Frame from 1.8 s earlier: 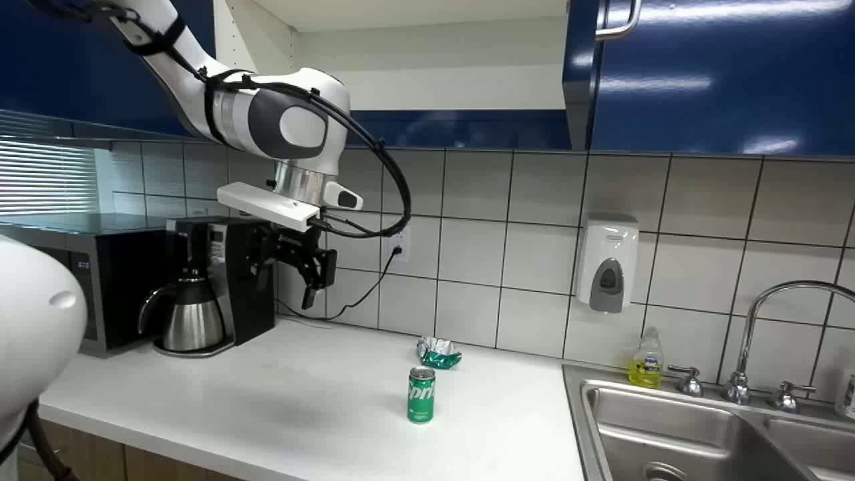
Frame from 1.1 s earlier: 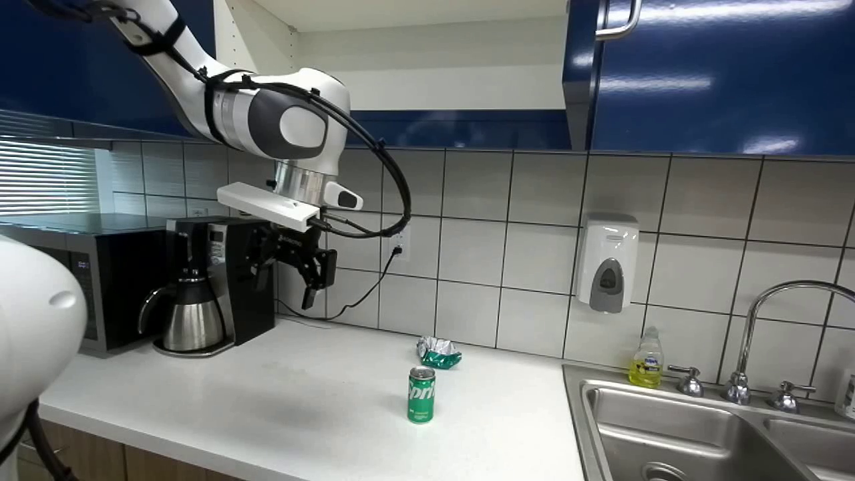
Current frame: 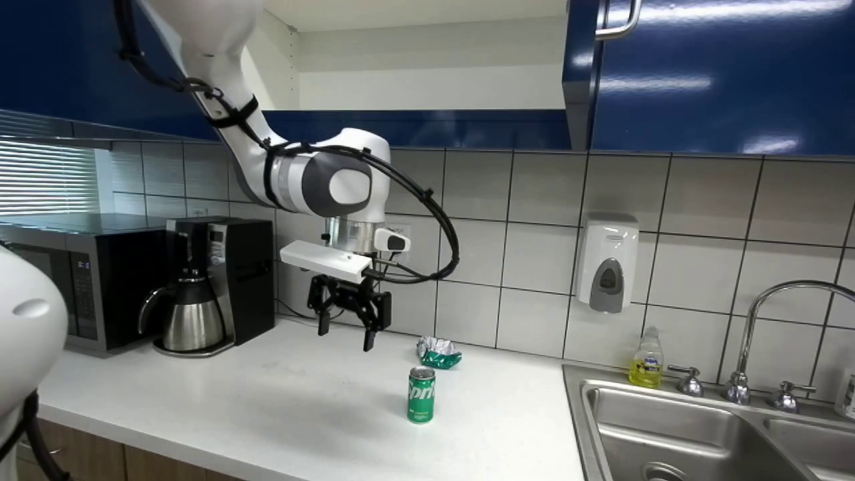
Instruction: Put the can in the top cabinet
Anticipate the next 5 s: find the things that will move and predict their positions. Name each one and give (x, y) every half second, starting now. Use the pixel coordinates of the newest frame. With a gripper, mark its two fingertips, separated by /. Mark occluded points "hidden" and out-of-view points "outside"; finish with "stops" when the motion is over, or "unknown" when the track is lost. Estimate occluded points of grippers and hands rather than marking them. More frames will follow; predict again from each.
green Sprite can: (421, 395) (421, 395) (421, 395) (421, 395) (421, 395) (421, 395) (421, 395) (421, 395) (414, 386) (405, 372) (395, 357)
gripper: (368, 348)/(324, 336) (391, 379)/(350, 367) (410, 408)/(369, 396) (427, 412)/(387, 401) (433, 403)/(394, 394) (436, 400)/(399, 393) (439, 399)/(402, 392) (435, 398)/(410, 394) (434, 396)/(410, 392) (423, 389)/(399, 384) (409, 364)/(385, 360)

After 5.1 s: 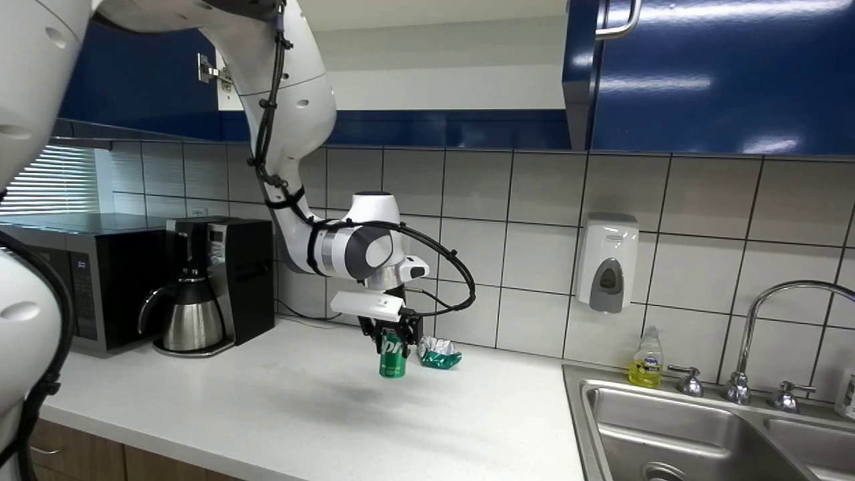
green Sprite can: (393, 350) (379, 320) (360, 280) (342, 238) (324, 196) (314, 157) (314, 121) (316, 100) (321, 91) (320, 79) (322, 73)
gripper: (407, 356)/(382, 353) (394, 326)/(368, 324) (374, 284)/(348, 283) (354, 248)/(326, 248) (337, 204)/(308, 205) (330, 154)/(301, 156) (330, 121)/(302, 123) (333, 101)/(306, 103) (337, 93)/(311, 94) (335, 82)/(310, 83) (337, 74)/(312, 75)

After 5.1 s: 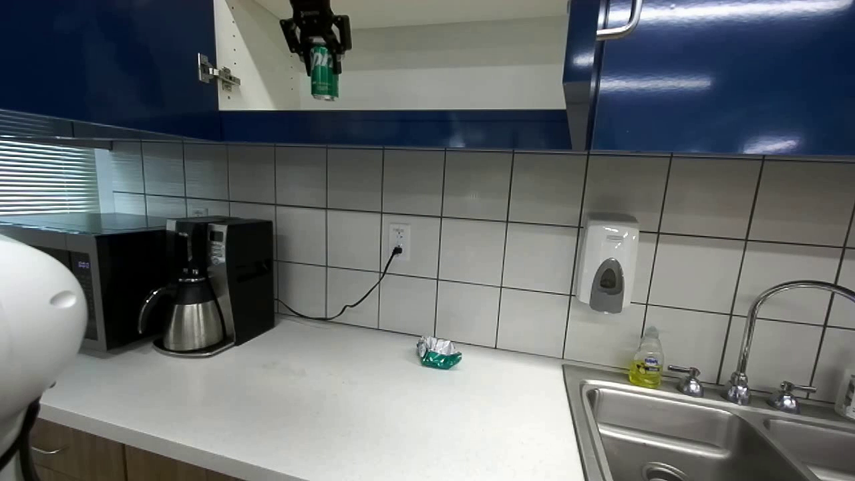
green Sprite can: (323, 72) (332, 80) (337, 84) stops
gripper: (339, 75)/(314, 76) (346, 83)/(322, 84) (350, 87)/(327, 88) (356, 80)/(322, 81) (357, 80)/(324, 82) (354, 73)/(320, 74) (345, 66)/(310, 65) (337, 72)/(299, 71) (322, 91)/(279, 88) (316, 158)/(271, 154) (308, 241)/(261, 236)

